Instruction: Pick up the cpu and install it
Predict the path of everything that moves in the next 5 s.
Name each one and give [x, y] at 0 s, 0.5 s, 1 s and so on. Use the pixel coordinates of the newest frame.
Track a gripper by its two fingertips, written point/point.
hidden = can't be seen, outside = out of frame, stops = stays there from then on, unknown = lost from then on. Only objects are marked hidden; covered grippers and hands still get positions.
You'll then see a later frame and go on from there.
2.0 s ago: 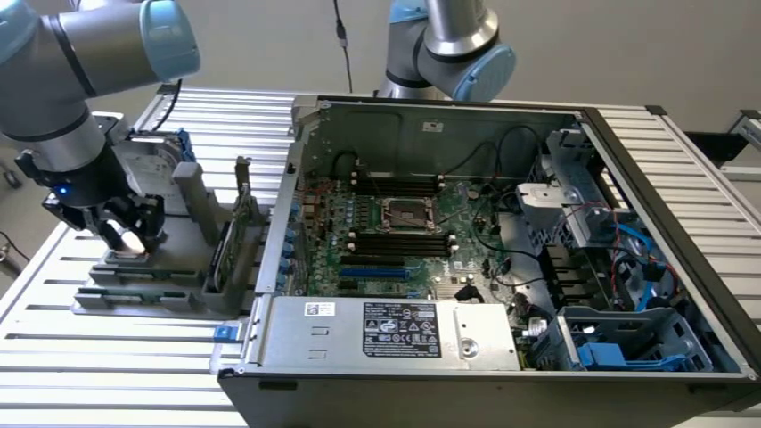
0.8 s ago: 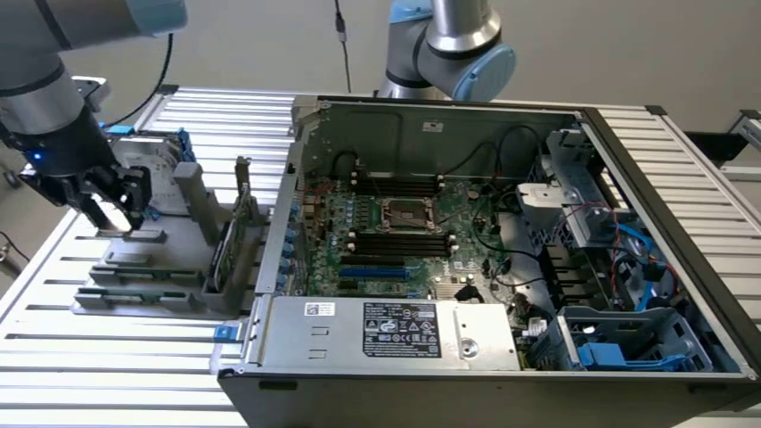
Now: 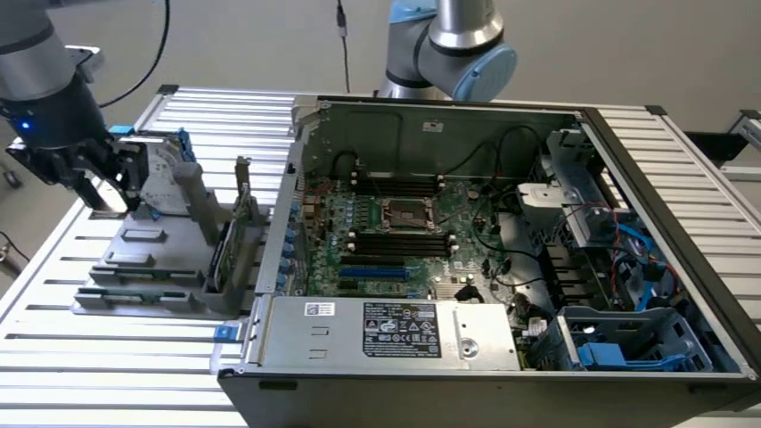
silver square CPU: [108, 199] [112, 186] [116, 174] [124, 163] [140, 156] [158, 150] [178, 147] [199, 144] [220, 142] [239, 139] [259, 137]
gripper: [136, 210]/[101, 209] [137, 198]/[101, 196] [141, 184]/[104, 182] [150, 171]/[112, 169] [166, 163]/[127, 161] [185, 159]/[146, 157] [203, 155]/[165, 153] [222, 151]/[184, 149] [242, 148]/[203, 145] [261, 145]/[223, 143] [280, 143]/[242, 141]

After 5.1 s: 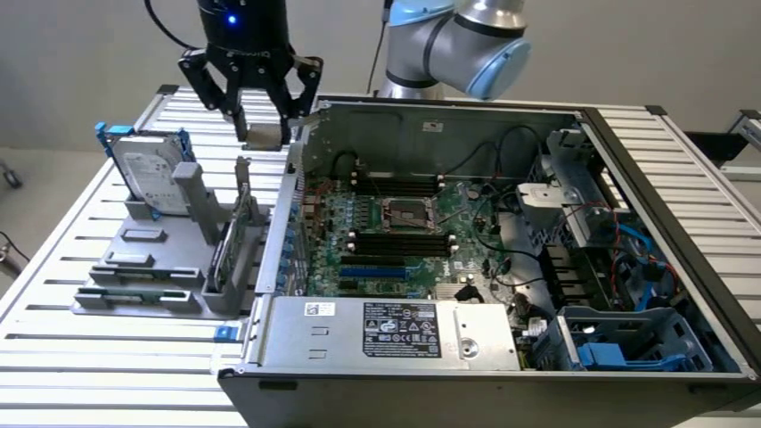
silver square CPU: [263, 137] [283, 135] [303, 133] [323, 131] [341, 131] [359, 132] [376, 136] [393, 140] [409, 146] [415, 149] [417, 151]
gripper: [284, 143]/[246, 141] [304, 141]/[266, 139] [323, 140]/[285, 138] [342, 138]/[305, 136] [359, 138]/[324, 135] [376, 137]/[341, 135] [392, 140]/[359, 138] [408, 144]/[376, 143] [424, 150]/[392, 148] [434, 155]/[403, 154] [434, 156]/[403, 154]

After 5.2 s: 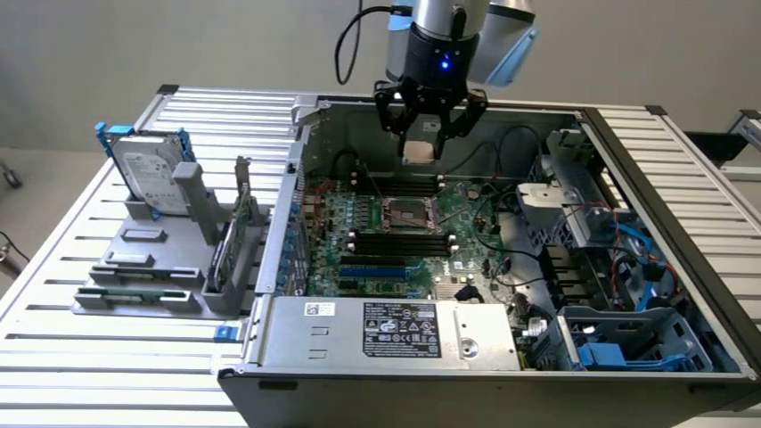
gripper: [434, 156]/[403, 154] [434, 156]/[403, 154] [434, 157]/[403, 155] [434, 157]/[403, 155] [435, 159]/[403, 155] [435, 162]/[404, 156] [435, 164]/[404, 157] [435, 166]/[405, 157] stops

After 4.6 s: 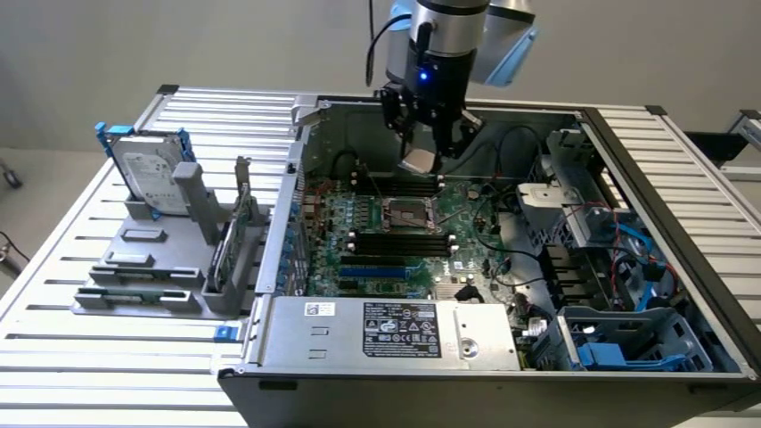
silver square CPU: [419, 162] [419, 164] [419, 167] [419, 169] [419, 171] [418, 175] [417, 178] [417, 181] [416, 184] [415, 187] [413, 191]
gripper: [435, 170]/[408, 157] [435, 172]/[409, 158] [434, 175]/[410, 160] [434, 178]/[411, 162] [433, 182]/[413, 164] [432, 185]/[414, 167] [430, 189]/[415, 170] [429, 194]/[417, 173] [428, 197]/[417, 176] [427, 200]/[418, 179] [422, 205]/[414, 184]

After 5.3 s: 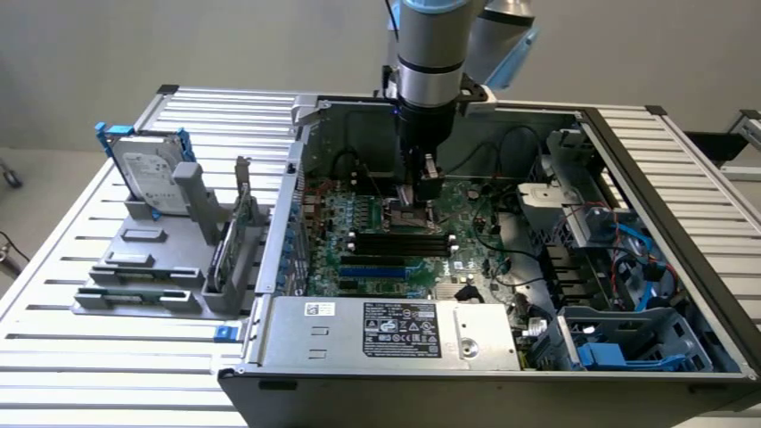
silver square CPU: [411, 194] [410, 196] [409, 197] [409, 199] [409, 201] [407, 203] [407, 204] stops
gripper: [420, 207]/[412, 186] [418, 209]/[412, 188] [416, 210]/[411, 189] [414, 211]/[410, 190] [413, 215]/[410, 193] [411, 216]/[409, 195] stops

